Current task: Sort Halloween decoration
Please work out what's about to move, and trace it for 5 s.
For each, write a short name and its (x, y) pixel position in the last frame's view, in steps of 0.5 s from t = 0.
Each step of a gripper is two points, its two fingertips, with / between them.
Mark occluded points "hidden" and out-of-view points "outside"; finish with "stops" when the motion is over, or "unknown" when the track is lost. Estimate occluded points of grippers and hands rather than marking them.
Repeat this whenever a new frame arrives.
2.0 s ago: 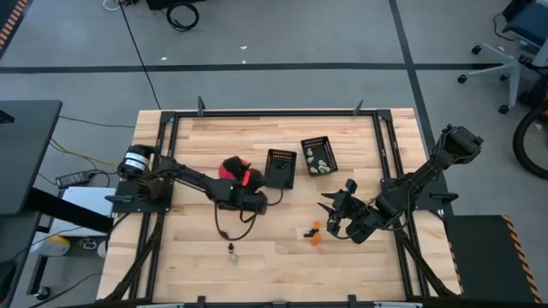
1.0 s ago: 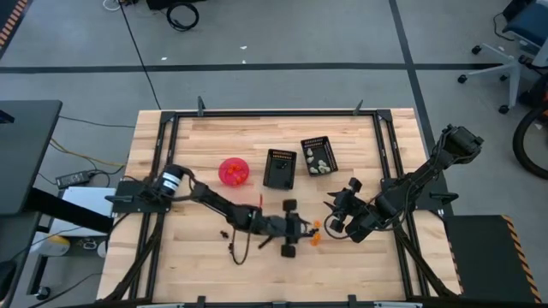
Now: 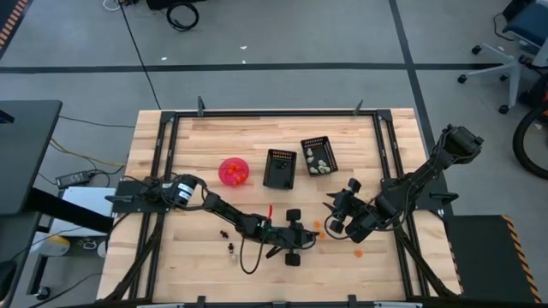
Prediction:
robot's left gripper: (312, 237)/(312, 238) (304, 216)/(304, 218) (288, 181)/(289, 183) (288, 170)/(288, 172) (290, 165)/(292, 175) (305, 183)/(305, 192) (305, 196)/(303, 205) (281, 209)/(281, 218) (273, 218)/(273, 227) (271, 219)/(271, 228) (267, 202)/(268, 210)
robot's right gripper: (323, 202)/(327, 194) (323, 204)/(326, 196) (322, 204)/(326, 196) (321, 225)/(322, 216) (331, 237)/(333, 228) (350, 260)/(352, 251) (362, 263)/(363, 253) (363, 261)/(364, 245) (360, 260)/(360, 246) (359, 257)/(359, 247) (355, 252)/(355, 246)

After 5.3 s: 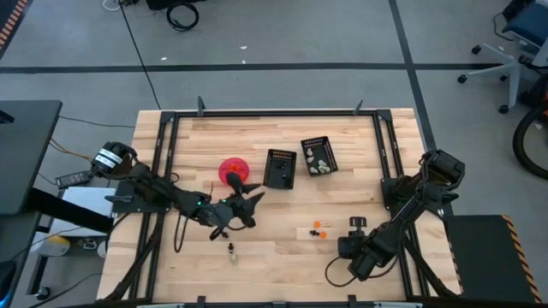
small orange pumpkin: hidden hidden hidden (256, 192) (245, 184) (239, 180) stops
robot's left gripper: (262, 185)/(265, 192) (251, 199)/(251, 208) (234, 190)/(235, 199) (233, 194)/(233, 203) (233, 194)/(234, 203) (233, 195)/(234, 204) (230, 215)/(229, 223) (234, 239)/(231, 248) (244, 254)/(240, 266) (241, 257)/(236, 268) (238, 261)/(236, 264)
robot's right gripper: (349, 247)/(349, 241) (323, 235)/(322, 229) (279, 214)/(278, 208) (245, 190)/(245, 183) (235, 177)/(236, 170) (242, 184)/(242, 174) (278, 220)/(276, 210) (289, 213)/(290, 203) stops

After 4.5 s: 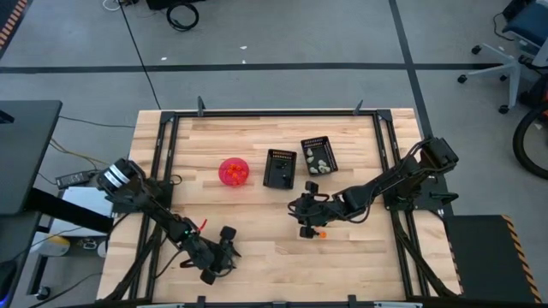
small white skull: (234, 258) (234, 260) (235, 255) (241, 246) hidden hidden hidden hidden hidden (316, 163) (316, 163)
robot's left gripper: (241, 257)/(236, 268) (238, 261)/(236, 264) (239, 255)/(237, 259) (259, 235)/(257, 238) (284, 188)/(284, 192) (309, 158)/(310, 162) (323, 147)/(323, 151) (324, 152)/(326, 156) (329, 168)/(328, 176) (322, 218)/(320, 226) (328, 219)/(326, 229)
robot's right gripper: (289, 213)/(290, 203) (289, 213)/(290, 204) (290, 213)/(291, 203) (307, 199)/(310, 190) (330, 187)/(335, 179) (332, 192)/(336, 183) (334, 196)/(338, 187) (334, 195)/(339, 187) (338, 197)/(343, 189) (344, 196)/(349, 188) (343, 198)/(348, 190)

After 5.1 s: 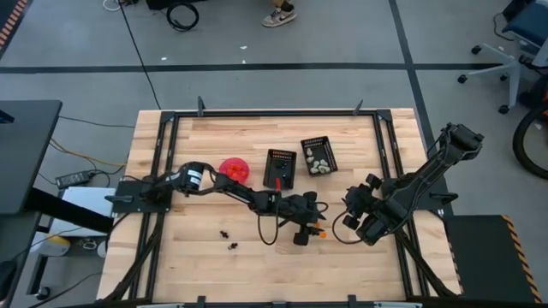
robot's left gripper: (326, 220)/(324, 230) (322, 220)/(321, 228) (320, 224)/(319, 228) (314, 214)/(313, 219) (284, 204)/(283, 209) (248, 183)/(248, 188) (230, 171)/(230, 176) (230, 169)/(230, 176) (251, 159)/(252, 166) (300, 198)/(298, 207) (310, 220)/(308, 229)
robot's right gripper: (342, 199)/(347, 190) (342, 199)/(347, 190) (342, 199)/(347, 190) (342, 199)/(347, 190) (342, 199)/(347, 190) (341, 199)/(346, 191) (339, 201)/(344, 192) (339, 201)/(344, 192) (339, 199)/(343, 191) (335, 202)/(340, 193) (336, 208)/(340, 199)

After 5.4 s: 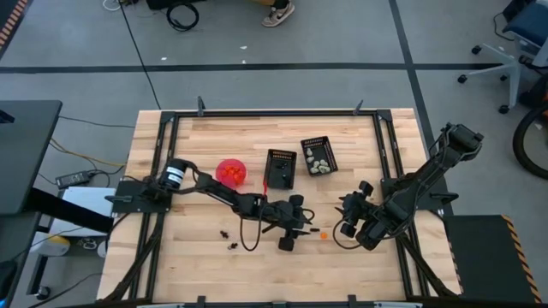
small black spider: (314, 230) (314, 230) (314, 230) hidden hidden hidden hidden (281, 173) stops
robot's left gripper: (312, 224)/(310, 233) (317, 222)/(316, 231) (317, 228)/(316, 235) (314, 234)/(313, 236) (296, 198)/(296, 200) (280, 171)/(281, 174) (292, 174)/(293, 182) (296, 210)/(294, 219) (271, 228)/(268, 236) (234, 237)/(231, 245) (223, 230)/(220, 238)

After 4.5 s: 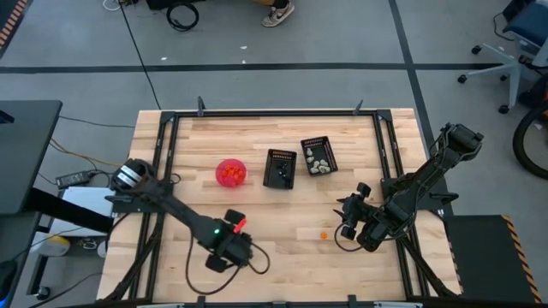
robot's left gripper: (234, 237)/(231, 245) (223, 230)/(220, 238) (223, 230)/(221, 237) (223, 233)/(223, 234) (235, 222)/(234, 223) (254, 204)/(254, 206) (273, 185)/(273, 187) (289, 185)/(289, 186) (284, 170)/(286, 174) (284, 170)/(287, 177) (285, 163)/(287, 172)

